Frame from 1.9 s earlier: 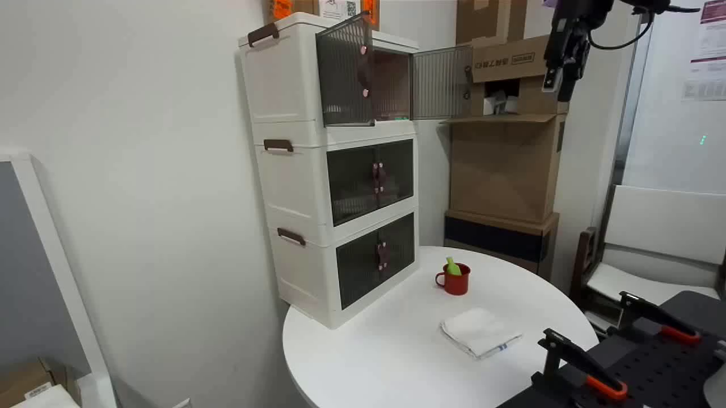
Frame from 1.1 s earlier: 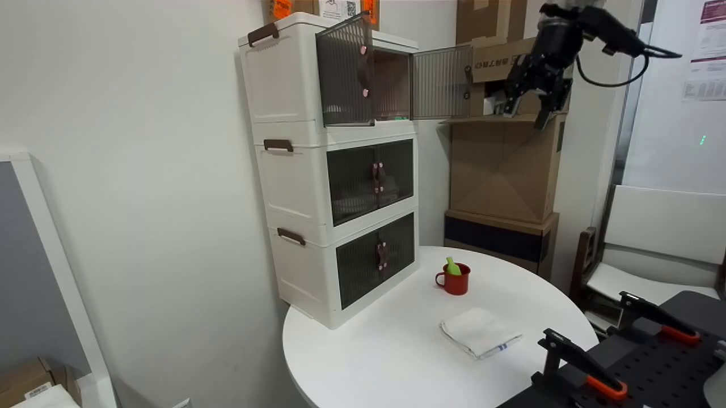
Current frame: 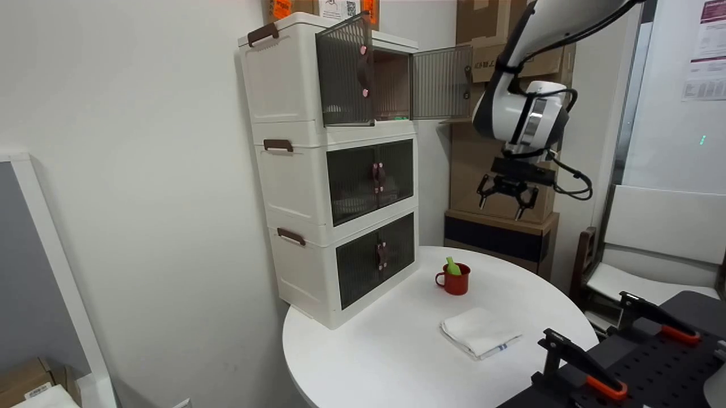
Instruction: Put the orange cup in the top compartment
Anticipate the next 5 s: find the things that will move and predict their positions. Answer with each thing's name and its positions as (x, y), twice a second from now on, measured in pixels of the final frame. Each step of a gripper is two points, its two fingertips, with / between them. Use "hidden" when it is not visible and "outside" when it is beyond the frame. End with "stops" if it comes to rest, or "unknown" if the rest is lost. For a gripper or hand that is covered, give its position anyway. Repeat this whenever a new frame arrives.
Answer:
red-orange mug with green item: (455, 279) (455, 279) (455, 279) (455, 279) (455, 279) (441, 279) (429, 277) (436, 253) (427, 208) (407, 151) (414, 112)
gripper: (514, 218)/(483, 209) (494, 251)/(466, 240) (488, 272)/(462, 262) (486, 285)/(461, 275) (482, 292)/(465, 285) (459, 292)/(455, 291) (442, 285)/(440, 284) (455, 265)/(453, 265) (441, 219)/(440, 218) (417, 164)/(416, 163) (424, 125)/(423, 124)

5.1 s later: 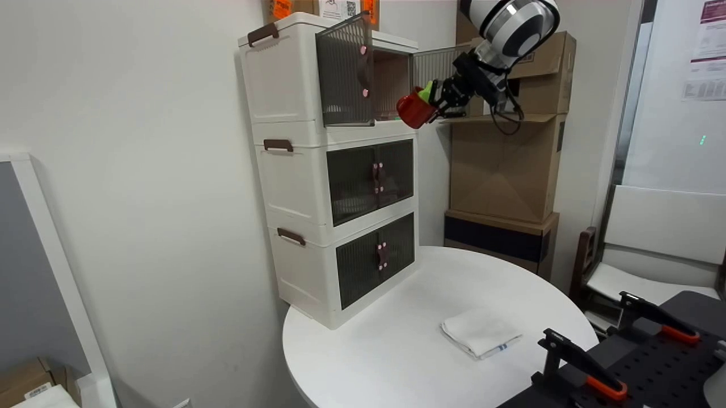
red-orange mug with green item: (415, 108) (412, 102) (402, 99) (393, 100) (388, 103) (383, 105) (378, 108) (374, 110) stops
gripper: (426, 123)/(425, 122) (422, 117)/(421, 116) (411, 112)/(410, 111) (401, 112)/(400, 111) (389, 115)/(388, 115) (388, 121)/(388, 120) (385, 122)/(385, 120) (385, 122)/(376, 112) (384, 119)/(369, 100) (395, 114)/(378, 93) (414, 109)/(393, 88)

